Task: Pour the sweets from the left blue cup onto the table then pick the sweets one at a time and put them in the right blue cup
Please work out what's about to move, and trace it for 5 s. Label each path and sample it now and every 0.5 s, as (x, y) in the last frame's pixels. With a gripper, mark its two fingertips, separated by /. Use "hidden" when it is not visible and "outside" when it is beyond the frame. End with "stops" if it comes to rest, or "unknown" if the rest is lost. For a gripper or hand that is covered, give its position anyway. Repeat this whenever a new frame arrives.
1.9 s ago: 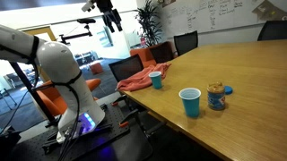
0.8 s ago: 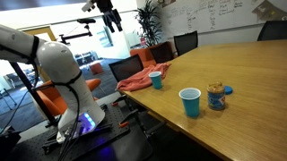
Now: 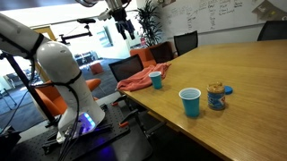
blue plastic cup: (156, 80) (156, 80) (156, 80) (156, 80) (156, 80) (156, 80) (156, 80) (158, 78) (163, 71) (169, 66) (179, 68)
gripper: (134, 39)/(126, 39) (146, 52)/(138, 51) (154, 64)/(145, 63) (154, 65)/(145, 64) (159, 68)/(150, 66) (161, 73)/(153, 71) (162, 79)/(156, 77) (160, 80)/(158, 80) (161, 76)/(160, 76) (174, 60)/(174, 60) (187, 60)/(187, 60)

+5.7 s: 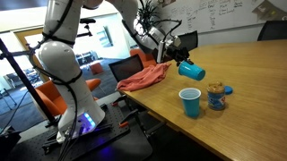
blue plastic cup: (191, 71) (197, 65) (200, 60) (201, 56) (200, 52) (198, 50) (188, 52) (179, 53) (169, 50) (160, 60) (152, 66)
green wrapped sweet: hidden hidden hidden hidden hidden (187, 74) (175, 80) (165, 84) stops
green wrapped sweet: hidden hidden hidden hidden hidden (192, 64) (192, 73) (192, 80) stops
gripper: (192, 65)/(192, 65) (196, 59)/(196, 59) (199, 54)/(199, 54) (199, 49)/(199, 50) (199, 46)/(199, 46) (198, 44)/(198, 45) (197, 48)/(197, 48) (179, 45)/(179, 46) (171, 44)/(171, 44) (162, 57)/(162, 57) (154, 63)/(153, 63)

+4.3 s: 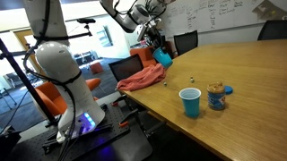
blue plastic cup: (163, 58) (153, 65) (152, 67) (151, 68) (158, 65) (164, 66) (165, 70) (167, 72) stops
gripper: (165, 53)/(165, 54) (156, 62)/(155, 62) (152, 65)/(152, 65) (152, 68)/(152, 68) (162, 62)/(162, 62) (167, 64)/(167, 64) (168, 69)/(168, 69) (169, 71)/(169, 71) (171, 69)/(167, 67) (163, 58)/(155, 57) (161, 59)/(150, 60)

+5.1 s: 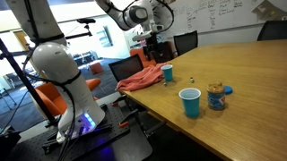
green wrapped sweet: (165, 84) (165, 84) (165, 84) (165, 84) (165, 84) (165, 84) (165, 84) (165, 84) (169, 81) (174, 78) (180, 76)
gripper: (161, 60)/(150, 61) (161, 61)/(150, 62) (166, 70)/(154, 71) (168, 75)/(157, 76) (170, 75)/(159, 77) (168, 78)/(157, 80) (168, 80)/(158, 82) (168, 83)/(160, 84) (166, 83)/(163, 84) (169, 80)/(168, 80) (186, 73)/(184, 74)

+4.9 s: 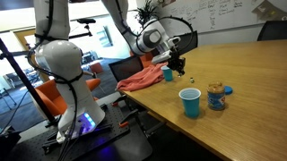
green wrapped sweet: (180, 75) (182, 84) (177, 87) (179, 87) hidden hidden hidden hidden hidden hidden hidden
gripper: (183, 73)/(181, 74) (188, 83)/(187, 84) (183, 88)/(182, 88) (185, 87)/(184, 87) (188, 85)/(184, 85) (189, 64)/(180, 67) (186, 66)/(174, 68) (188, 67)/(176, 69) (190, 68)/(177, 70) (196, 71)/(183, 74) (199, 74)/(187, 77)

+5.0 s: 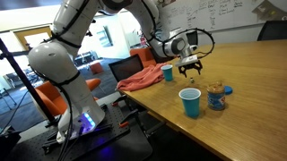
green wrapped sweet: (192, 80) (192, 80) (194, 80) (195, 80) (195, 80) (195, 80) (196, 79) (197, 77) (200, 74) (208, 70) (199, 78)
gripper: (199, 74)/(187, 77) (199, 77)/(189, 79) (197, 78)/(194, 79) (195, 79)/(195, 79) (197, 77)/(192, 78) (201, 75)/(189, 78) (200, 78)/(192, 79) (197, 77)/(197, 78) (200, 72)/(200, 72) (209, 66)/(209, 66) (203, 75)/(203, 75)

